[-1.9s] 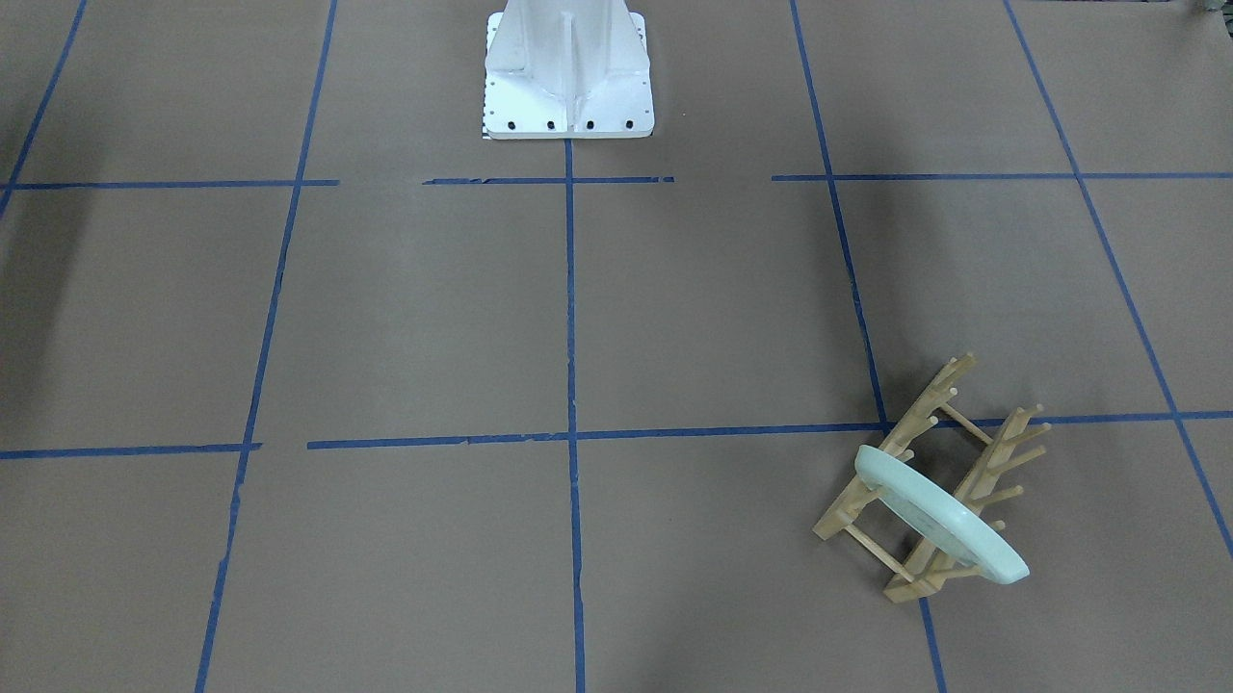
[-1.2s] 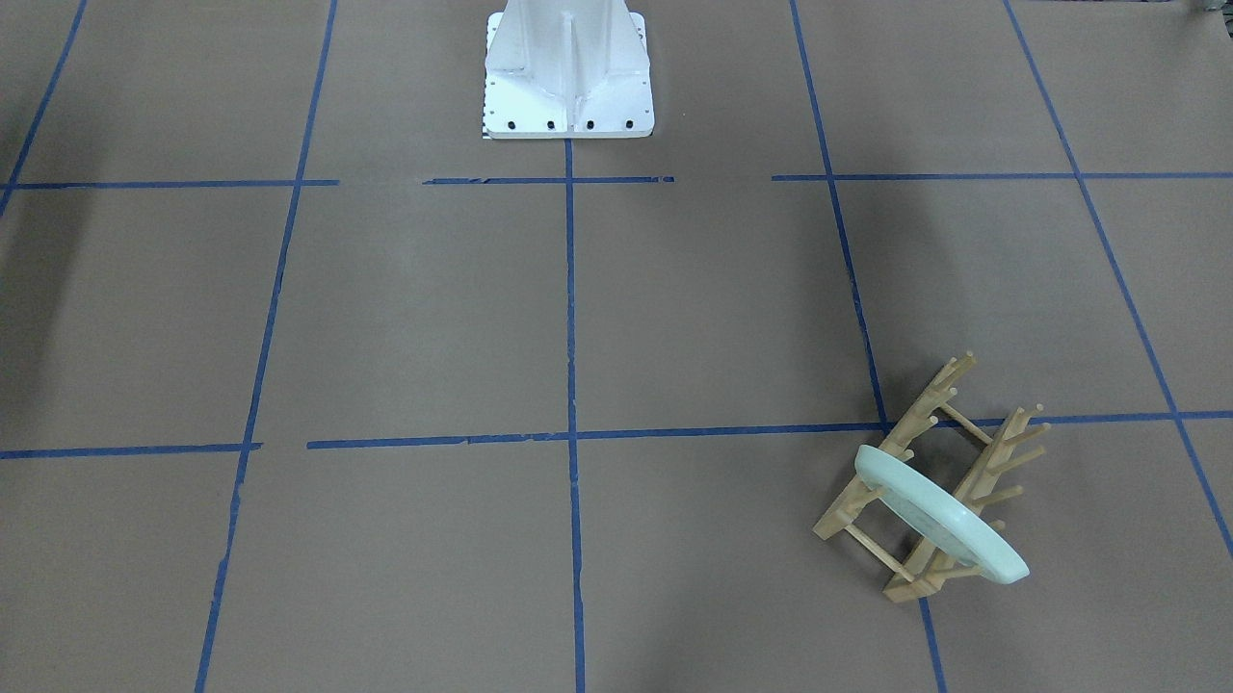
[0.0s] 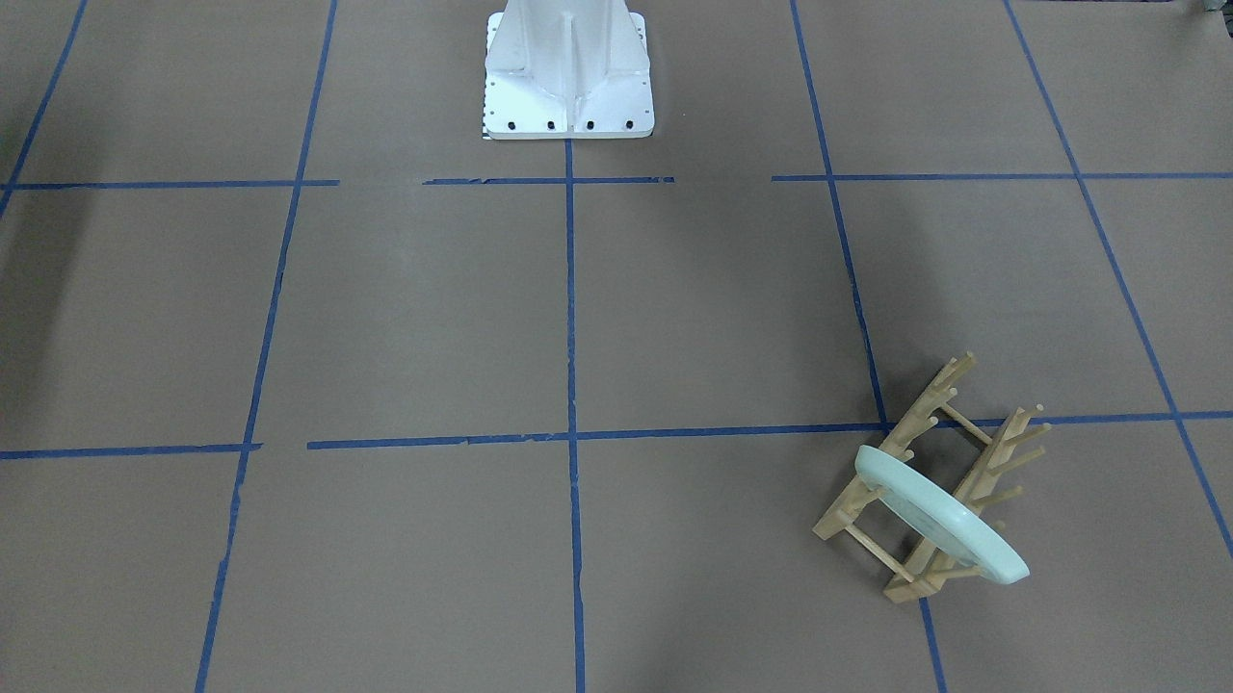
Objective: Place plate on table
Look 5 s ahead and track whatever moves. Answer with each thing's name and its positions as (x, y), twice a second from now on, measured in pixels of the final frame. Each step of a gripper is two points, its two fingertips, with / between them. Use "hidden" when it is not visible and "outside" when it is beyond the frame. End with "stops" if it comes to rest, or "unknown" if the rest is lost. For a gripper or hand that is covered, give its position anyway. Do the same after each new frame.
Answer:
pale green plate: (938, 516) (938, 516) (938, 516) (938, 516) (938, 516) (938, 516) (939, 515) (940, 514) (993, 484) (1051, 452) (1030, 379)
robot's left gripper: outside outside (1052, 442)/(1038, 468) (991, 458)/(968, 487) (975, 489)/(951, 521) (952, 504)/(934, 525) (940, 511)/(930, 522) (937, 513)/(930, 520) (955, 502)/(954, 503) (1045, 461)/(1045, 462) (1085, 370)/(1085, 371)

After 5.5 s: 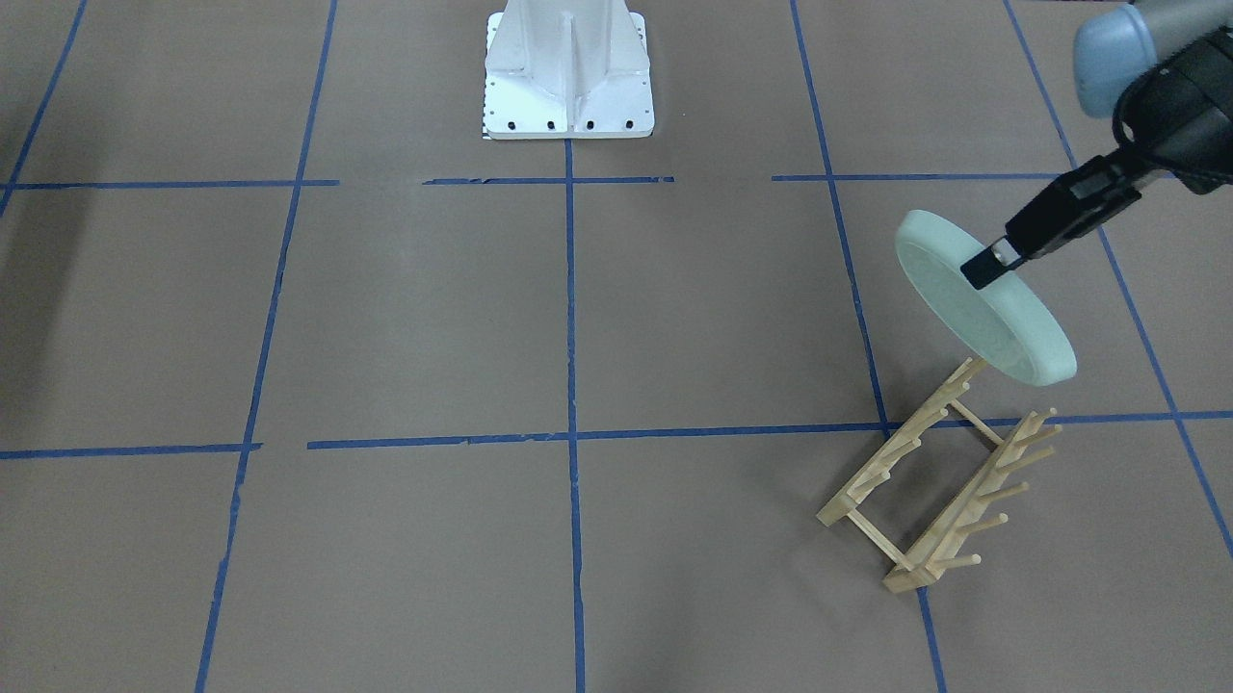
pale green plate: (984, 298) (897, 298) (832, 299) (803, 302) (772, 311) (743, 323) (714, 341) (685, 360) stops
robot's left gripper: (971, 283)/(969, 284) (832, 249)/(829, 249) (772, 276)/(768, 276) (725, 289)/(721, 289) (700, 290)/(697, 289) (664, 304)/(662, 303) (637, 308)/(634, 308) (662, 317)/(610, 307) (749, 295)/(667, 283) (926, 303)/(830, 290) (1211, 320)/(1103, 297)

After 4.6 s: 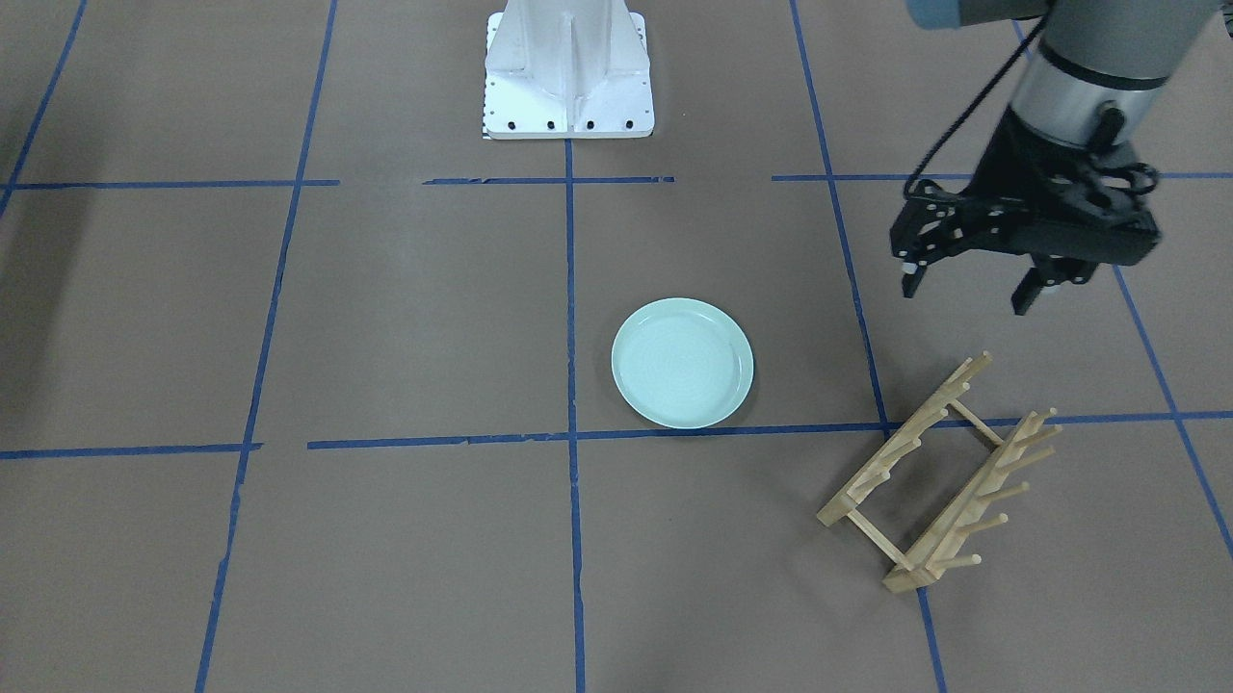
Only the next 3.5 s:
robot's left gripper: (998, 308)/(898, 293) outside/(1171, 291) outside outside outside outside stops

